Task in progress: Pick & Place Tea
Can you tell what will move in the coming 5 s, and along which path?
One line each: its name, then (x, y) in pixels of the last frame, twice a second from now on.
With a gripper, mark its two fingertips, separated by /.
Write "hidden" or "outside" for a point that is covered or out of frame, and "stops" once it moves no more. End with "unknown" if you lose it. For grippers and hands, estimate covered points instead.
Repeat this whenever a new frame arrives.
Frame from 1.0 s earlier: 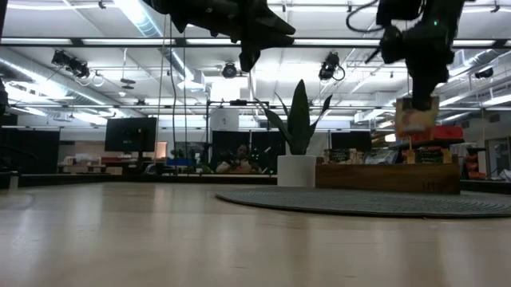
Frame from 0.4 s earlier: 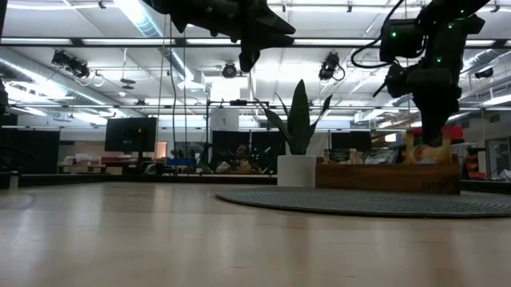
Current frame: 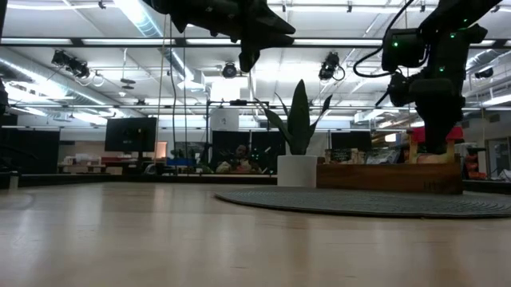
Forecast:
robot's left gripper: (293, 40)/(294, 31) (293, 40)/(294, 31) (293, 42)/(293, 33) (297, 30)/(297, 29) (268, 8)/(268, 7) outside (143, 2)/(143, 2) (131, 13)/(131, 13) (136, 51)/(136, 51) (135, 76)/(135, 76) (136, 69)/(136, 69)
robot's right gripper: (430, 152)/(430, 152) (426, 151)/(427, 152) (424, 128)/(427, 131) (362, 40)/(362, 40) (370, 64)/(370, 65) (355, 59)/(355, 59) (352, 68)/(352, 70) (352, 69)/(352, 71) (361, 78)/(361, 79) (362, 72)/(362, 72) (367, 60)/(367, 60)

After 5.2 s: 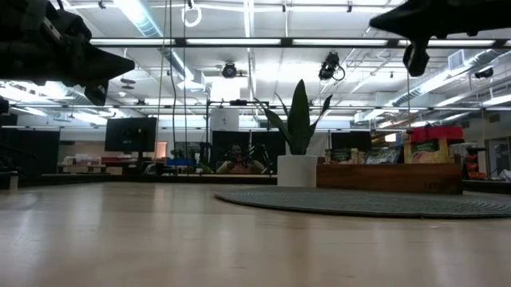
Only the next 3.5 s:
robot's right gripper: (368, 27)/(368, 28) outside (409, 20)/(409, 20) (409, 17)/(409, 17) (407, 42)/(407, 42) (409, 64)/(409, 64) (409, 64)/(408, 64) unknown

